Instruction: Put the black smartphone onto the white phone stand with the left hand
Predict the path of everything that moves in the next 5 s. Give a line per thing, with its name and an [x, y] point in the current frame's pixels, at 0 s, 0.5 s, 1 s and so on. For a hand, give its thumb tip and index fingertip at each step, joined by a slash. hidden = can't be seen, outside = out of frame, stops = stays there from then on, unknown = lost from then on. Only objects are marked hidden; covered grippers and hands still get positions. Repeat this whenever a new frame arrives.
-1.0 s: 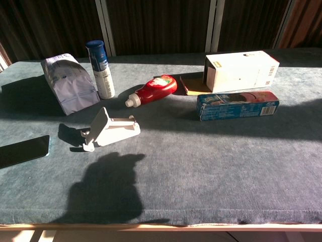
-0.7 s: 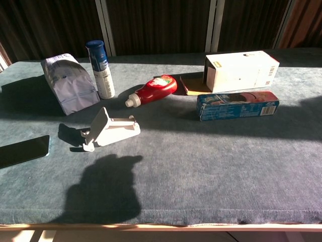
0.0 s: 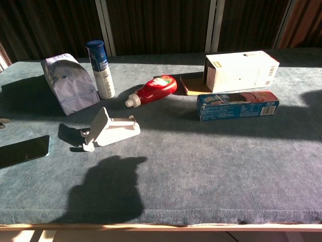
black smartphone: [21, 152] [21, 152] [22, 153] [20, 153] [20, 152] [20, 152] [15, 128] [25, 116] [58, 102] [85, 97] [100, 99]
left robot hand: [0, 164]/[10, 120] [6, 174]/[25, 132] [18, 169]/[30, 136] [19, 167]/[30, 140] [17, 166]/[30, 140] [19, 165]/[29, 141] [14, 143]/[21, 115] [28, 126]/[36, 103] [64, 107]/[68, 87] [91, 102]/[91, 82] [106, 103]/[106, 84]

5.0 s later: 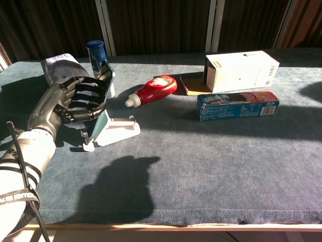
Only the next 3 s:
black smartphone: [100, 99] [103, 106] [101, 110] [103, 115] [104, 117] [104, 116] [103, 114]
left robot hand: [106, 103]/[106, 84] [109, 112]/[110, 93] [107, 115]/[108, 96] [108, 120]/[110, 102] [110, 121]/[110, 104] [110, 121]/[103, 97] [108, 119]/[94, 87]

